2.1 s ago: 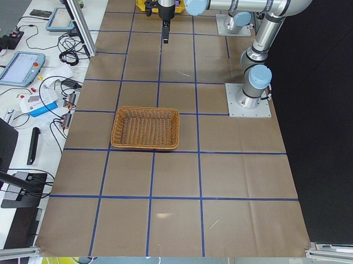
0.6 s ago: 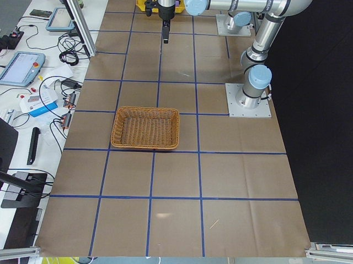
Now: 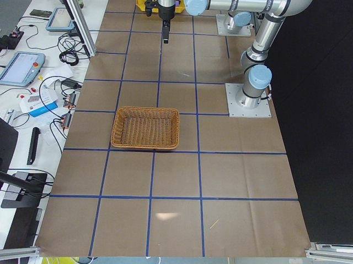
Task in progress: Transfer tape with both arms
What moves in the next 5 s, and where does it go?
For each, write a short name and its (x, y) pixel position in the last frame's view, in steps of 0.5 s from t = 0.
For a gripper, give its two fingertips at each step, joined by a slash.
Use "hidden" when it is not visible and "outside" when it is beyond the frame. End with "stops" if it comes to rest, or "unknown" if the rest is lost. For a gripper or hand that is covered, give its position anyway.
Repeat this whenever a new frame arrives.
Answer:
robot's right gripper: outside outside outside outside outside outside outside outside (161, 3)/outside (164, 3)/outside outside

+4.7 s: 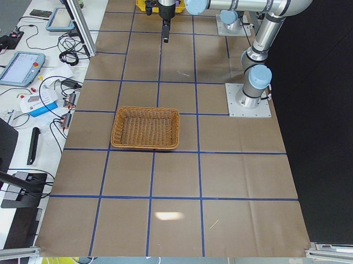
yellow tape roll: hidden hidden hidden (177, 26) (180, 44) (184, 62) stops
robot's left gripper: (166, 42)/(167, 31) (167, 43)/(168, 32) (167, 44)/(168, 33) (168, 44)/(169, 33) (170, 48)/(171, 37) (171, 52)/(172, 40) (175, 60)/(175, 49) (178, 63)/(178, 53) (179, 65)/(180, 55) (181, 67)/(184, 58) (183, 70)/(186, 64)
robot's right gripper: (164, 2)/outside outside (164, 4)/(163, 2) (177, 32)/(177, 30) (184, 48)/(184, 45) (174, 35)/(176, 28) (165, 10)/(167, 3) stops

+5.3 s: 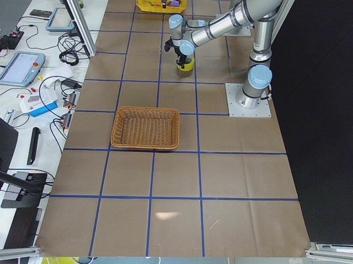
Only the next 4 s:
yellow tape roll: (185, 63) (167, 76) (148, 88) (139, 107) (134, 128) (134, 131) stops
robot's left gripper: (183, 68)/(185, 66) (167, 75)/(168, 73) (144, 90)/(145, 88) (131, 118)/(132, 115) (131, 134)/(132, 131) (136, 121)/(141, 108) (151, 70)/(156, 59) (164, 45)/(166, 35) (165, 40)/(167, 30)
robot's right gripper: (165, 8)/(167, 1) (165, 8)/(167, 1) (165, 8)/(167, 1) (165, 5)/outside (165, 2)/outside stops

